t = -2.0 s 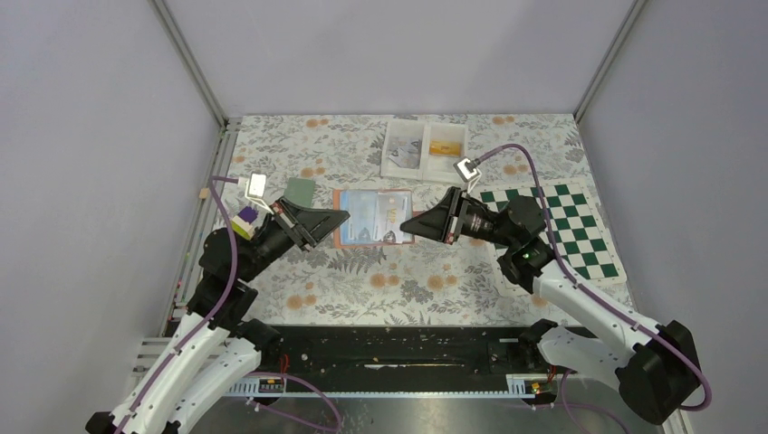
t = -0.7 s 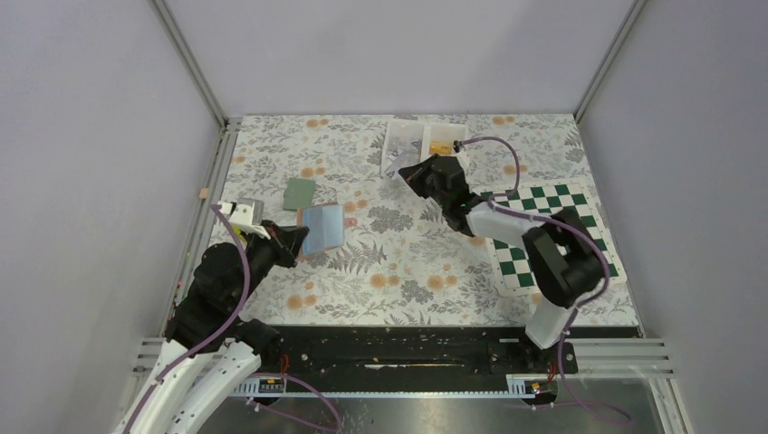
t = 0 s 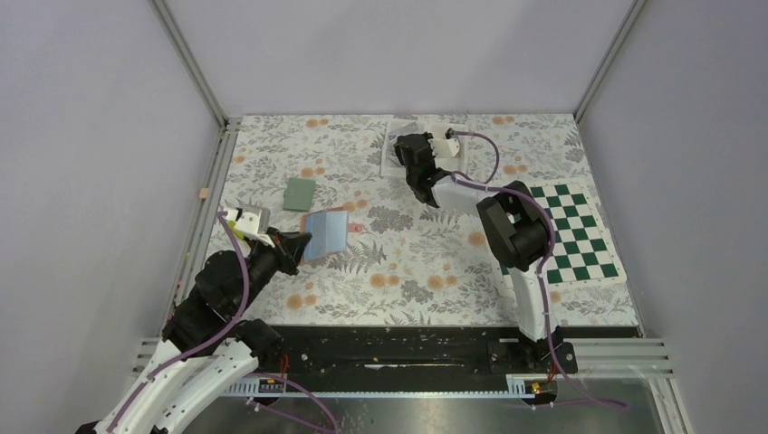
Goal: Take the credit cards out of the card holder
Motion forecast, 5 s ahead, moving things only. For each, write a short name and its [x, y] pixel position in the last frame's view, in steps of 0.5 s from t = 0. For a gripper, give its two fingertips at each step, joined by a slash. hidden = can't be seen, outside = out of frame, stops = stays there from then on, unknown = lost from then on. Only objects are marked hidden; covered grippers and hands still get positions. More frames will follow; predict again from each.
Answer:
pink card holder with blue sleeves: [325, 234] [323, 233] [322, 232] [321, 231] [322, 232] [328, 235] [356, 237] [372, 233] [378, 232] stops
silver credit card: [403, 132] hidden hidden hidden [406, 152] stops
robot's left gripper: [308, 232]/[309, 233] [306, 231]/[307, 232] [306, 231]/[307, 231] [305, 230]/[306, 230] [304, 230]/[305, 230] [307, 232]/[308, 232] [338, 233]/[339, 233] [350, 227]/[351, 227] [355, 227]/[356, 228] stops
robot's right gripper: [401, 138]/[401, 138] [402, 140]/[402, 140] [401, 140]/[401, 140] [405, 144]/[405, 146] [411, 147]/[414, 155] [397, 147]/[405, 152] [393, 219]/[396, 216] [388, 235]/[384, 232] stops

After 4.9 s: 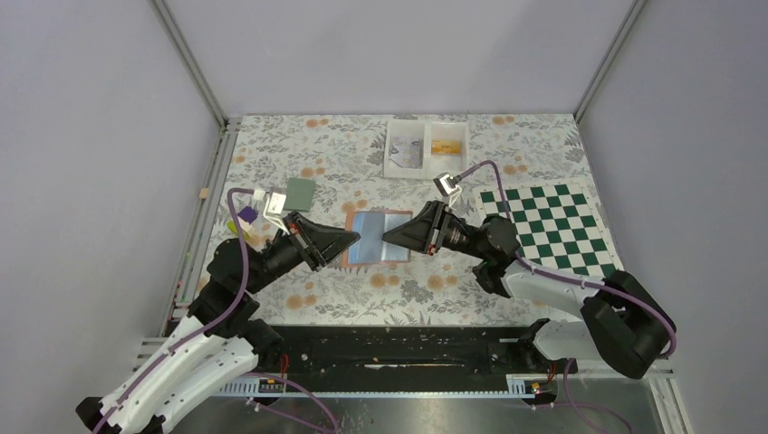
robot's right gripper: [384, 235]/[383, 234] [380, 229]/[394, 228] [364, 243]/[383, 241] [357, 241]/[376, 240] [364, 241]/[375, 241] [374, 239]/[389, 238] [405, 233]/[417, 229] [385, 234]/[392, 232] [382, 234]/[383, 233] stops

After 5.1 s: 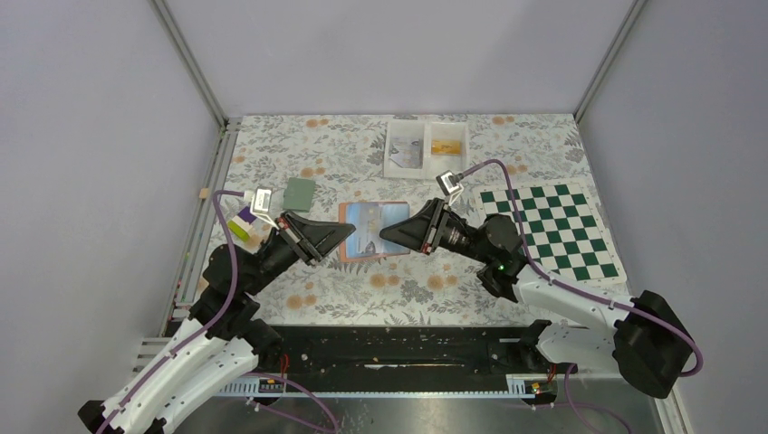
pink card holder with blue sleeves: [374, 230] [376, 229] [377, 229] [375, 229] [371, 226] [348, 221] [320, 226] [318, 228] [321, 230] stops
silver credit card: [368, 229] [370, 229] [371, 229] [377, 227] [390, 222] [409, 205] [411, 166] [409, 155] [408, 158] [407, 161] [410, 166]
robot's left gripper: [354, 224]/[354, 224] [354, 223]/[354, 223] [355, 224]/[355, 224] [352, 221]/[352, 221] [348, 218]/[349, 218] [332, 214]/[333, 215] [304, 222]/[306, 223] [304, 227]/[306, 228] [308, 231]/[309, 231] stops
robot's right gripper: [380, 231]/[379, 231] [380, 229]/[379, 228] [380, 230]/[380, 230] [390, 228]/[390, 228] [402, 228]/[402, 228] [422, 213]/[422, 213] [416, 171]/[416, 171] [408, 160]/[408, 160] [406, 144]/[406, 144] [403, 147]/[403, 147] [416, 167]/[416, 167]

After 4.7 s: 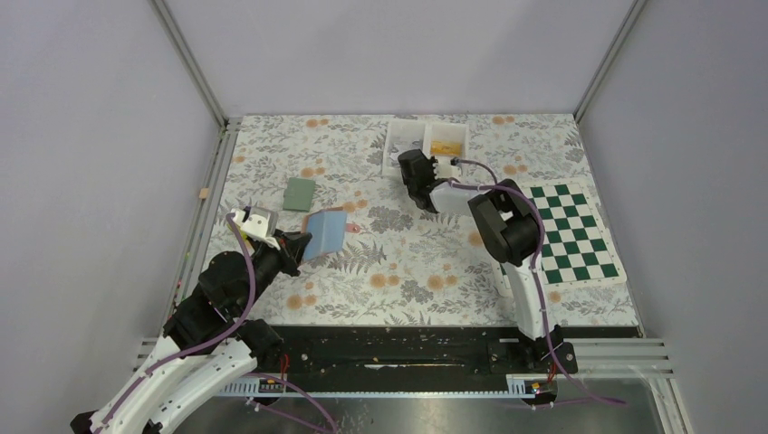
pink card holder with blue sleeves: [324, 234] [324, 234] [325, 234] [326, 234] [326, 234] [326, 234] [331, 236] [360, 249] [388, 264] [396, 269] [399, 271]
robot's left gripper: [309, 232]/[310, 233] [309, 232]/[310, 233] [309, 232]/[310, 233] [309, 232]/[310, 232] [310, 232]/[311, 233] [310, 232]/[311, 233] [309, 233]/[310, 233] [341, 244]/[342, 245] [376, 251]/[377, 251] [398, 251]/[399, 251] [370, 261]/[386, 257]
robot's right gripper: [409, 163]/[409, 163] [422, 169]/[422, 169] [415, 148]/[415, 148] [414, 148]/[414, 148] [413, 155]/[413, 157] [414, 151]/[419, 165] [410, 149]/[419, 161] [391, 188]/[399, 182] [409, 228]/[417, 223] [471, 224]/[497, 229] [472, 234]/[501, 238]

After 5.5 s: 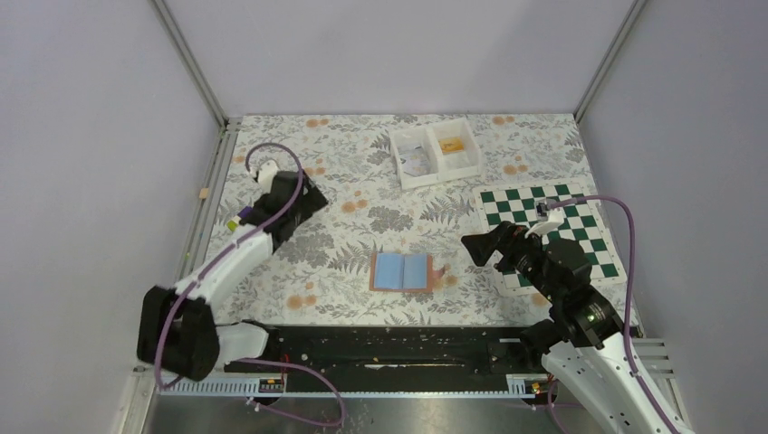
green card holder: hidden [299, 194] [299, 194] [298, 198] [297, 205] [307, 214] [306, 212] [307, 212] [318, 217] [334, 222] [351, 226]
robot's left gripper: [293, 216]/[320, 197] [284, 181]/[304, 173] [285, 193]/[313, 189] [285, 199]/[314, 197] [296, 205]/[308, 205] [326, 218]/[327, 218] [282, 208]/[298, 202] [293, 225]/[306, 215] [307, 219]/[308, 219] [334, 244]/[335, 243] [348, 236]/[348, 236]
robot's right gripper: [463, 237]/[488, 238] [461, 238]/[486, 235] [456, 233]/[481, 231] [457, 233]/[482, 231] [457, 233]/[481, 231] [454, 231]/[476, 232] [449, 232]/[469, 234] [448, 233]/[468, 235] [449, 233]/[468, 235] [420, 240]/[439, 243] [382, 230]/[392, 232]

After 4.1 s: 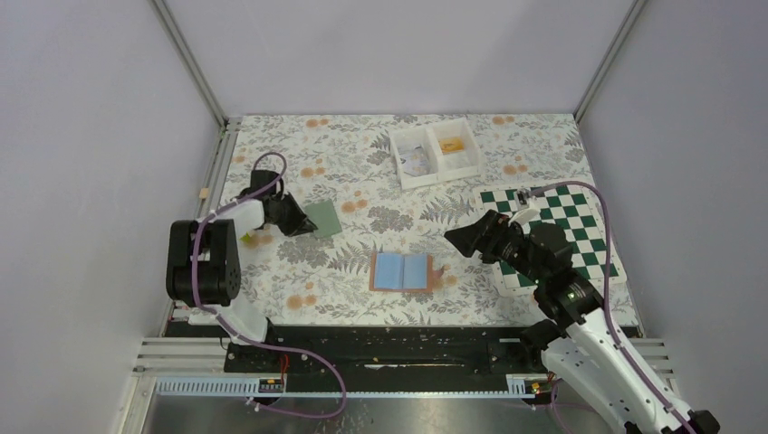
green card holder: [322, 219] [339, 223] [355, 227] [367, 228] [376, 221] [389, 214] [389, 216] [386, 218] [384, 225] [383, 233] [380, 237]
robot's left gripper: [315, 228]/[316, 227] [338, 240]/[339, 239] [351, 237]/[352, 237] [354, 237]/[355, 237] [352, 234]/[358, 230] [351, 218]/[365, 210] [369, 216]/[383, 207] [377, 221]/[379, 220] [374, 228]/[376, 229] [372, 244]/[374, 244] [371, 249]/[372, 249]
robot's right gripper: [445, 233]/[463, 237] [406, 235]/[422, 238] [377, 224]/[386, 225] [376, 223]/[387, 224] [377, 233]/[377, 233] [404, 213]/[404, 213] [390, 217]/[390, 217] [385, 224]/[390, 216] [397, 255]/[410, 233] [397, 261]/[406, 241] [379, 250]/[384, 231]

